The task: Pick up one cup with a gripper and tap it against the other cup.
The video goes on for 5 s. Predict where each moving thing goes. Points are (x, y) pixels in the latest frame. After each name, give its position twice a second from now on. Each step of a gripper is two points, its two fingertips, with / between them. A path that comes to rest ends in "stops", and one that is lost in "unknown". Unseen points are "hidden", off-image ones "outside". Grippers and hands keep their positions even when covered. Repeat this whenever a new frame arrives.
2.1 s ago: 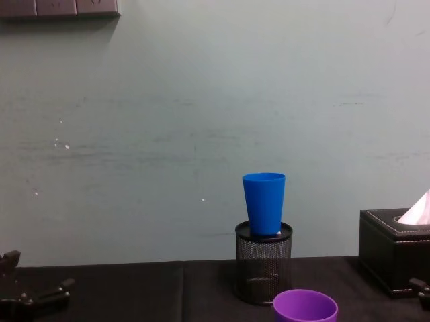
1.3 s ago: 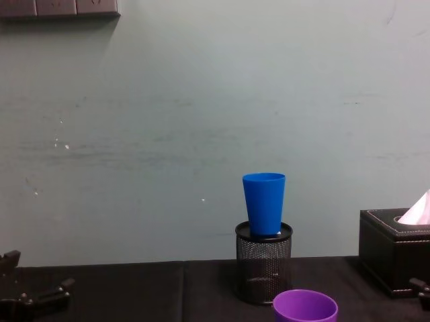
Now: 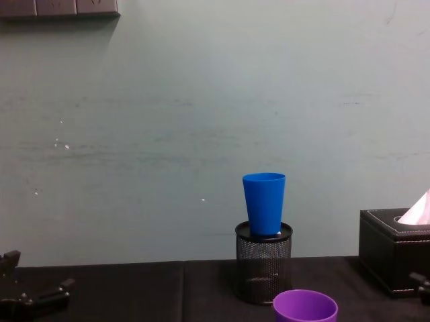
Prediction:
purple cup: (305, 310) (305, 310) (305, 310) (305, 310) (305, 310) (305, 310) (305, 310) (305, 309) (306, 297) (305, 275) (298, 225)
right gripper: (412, 278)/(429, 254) (383, 298)/(410, 280) (355, 318)/(389, 307) (325, 321)/(360, 307) (294, 321)/(328, 301) (279, 321)/(313, 294) (279, 321)/(313, 294) (280, 321)/(307, 299) (282, 299)/(307, 277) (282, 264)/(306, 243) (274, 208)/(297, 188)

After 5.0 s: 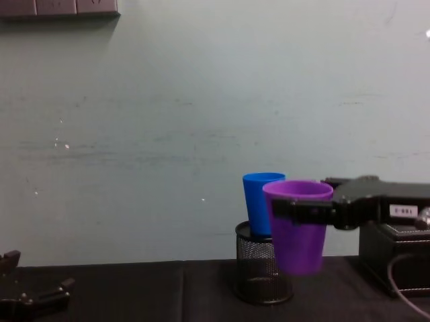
purple cup: (298, 225) (296, 213) stops
right gripper: (274, 208)/(297, 188) (272, 196)/(295, 178) stops

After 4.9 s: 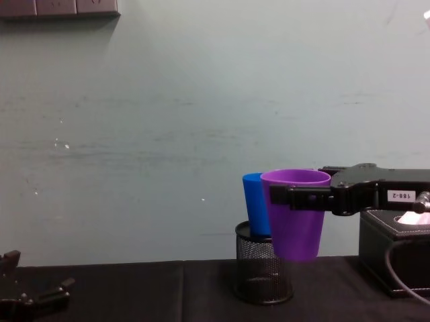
purple cup: (296, 212) (287, 226) (278, 223) (271, 219) (269, 219) (267, 215) (266, 211) (265, 208) stops
right gripper: (272, 195)/(295, 176) (264, 208)/(287, 191) (256, 205)/(277, 191) (250, 203)/(271, 190) (249, 204)/(269, 191) (247, 199)/(267, 187) (246, 196)/(266, 184) (245, 193)/(264, 181) stops

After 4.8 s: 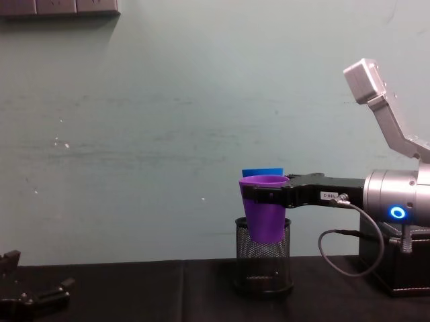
purple cup: (265, 207) (265, 207) (265, 207) (265, 207) (264, 208) (261, 209) (258, 211) (255, 212) (253, 210) (268, 242) (283, 280)
right gripper: (245, 192)/(264, 180) (245, 192)/(264, 180) (245, 192)/(264, 180) (245, 192)/(264, 180) (244, 192)/(264, 181) (241, 193)/(261, 181) (237, 194)/(259, 182) (234, 194)/(256, 182) (232, 192)/(254, 178) (245, 226)/(269, 208) (259, 269)/(284, 246)

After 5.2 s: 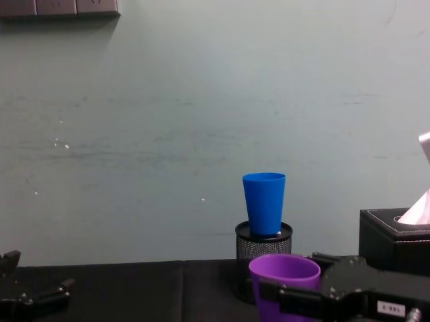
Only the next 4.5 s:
purple cup: (285, 292) (289, 303) (292, 307) (291, 310) stops
right gripper: (261, 289)/(286, 263) (265, 315)/(290, 286) (268, 321)/(292, 293) (266, 321)/(296, 290) (263, 315)/(296, 281) (280, 266)/(318, 239) (302, 236)/(349, 220) (306, 250)/(357, 238) (305, 258)/(356, 246) (305, 257)/(357, 245)

